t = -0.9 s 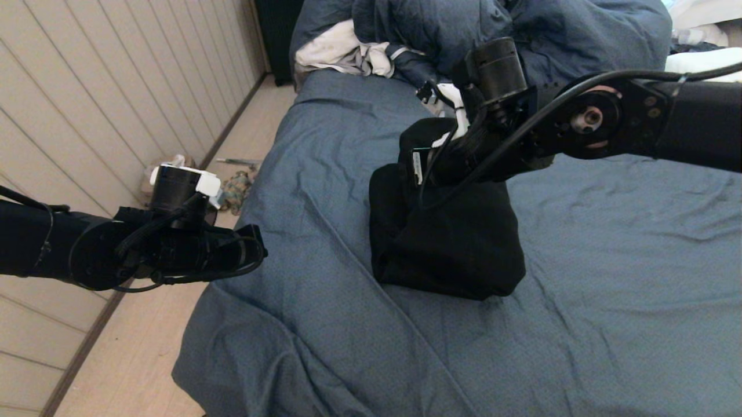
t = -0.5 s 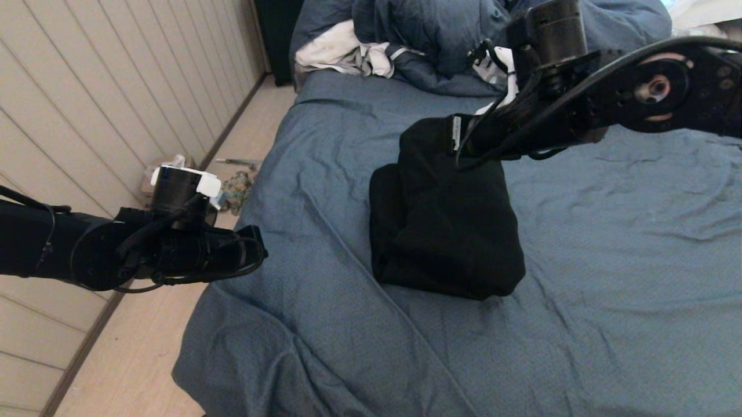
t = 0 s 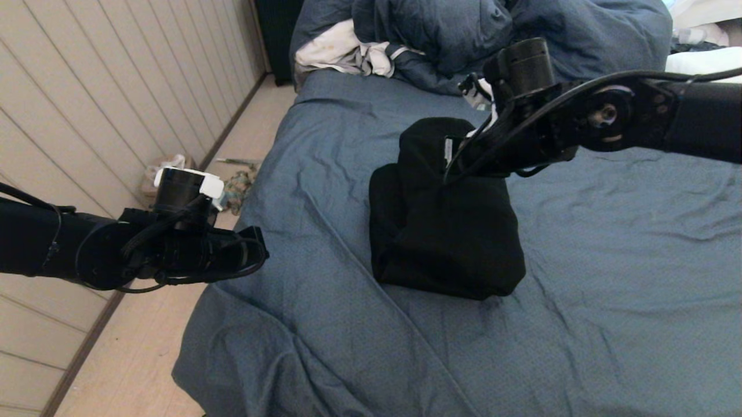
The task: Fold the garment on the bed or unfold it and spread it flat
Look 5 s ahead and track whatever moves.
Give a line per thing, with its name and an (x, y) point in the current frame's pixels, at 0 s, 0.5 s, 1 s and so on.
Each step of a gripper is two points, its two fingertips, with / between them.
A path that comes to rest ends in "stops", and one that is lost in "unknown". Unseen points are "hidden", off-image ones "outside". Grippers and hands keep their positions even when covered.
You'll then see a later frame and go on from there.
black garment: (446, 217) (435, 220) (438, 218) (439, 217) (436, 219) (432, 228) (434, 226) stops
robot's left gripper: (266, 257)/(267, 257) (266, 257)/(267, 256) (267, 258)/(268, 257) (267, 259)/(268, 258) (271, 256)/(272, 256) (272, 260)/(273, 260) (267, 250)/(268, 249) (171, 192)/(173, 192) outside outside outside
robot's right gripper: (443, 168)/(444, 168) (391, 215)/(392, 215) (390, 205)/(391, 205) (465, 144)/(467, 144) (462, 195)/(464, 195) (446, 249)/(448, 249) (456, 223)/(457, 223) (577, 139)/(579, 140) outside (635, 341)/(635, 341) outside

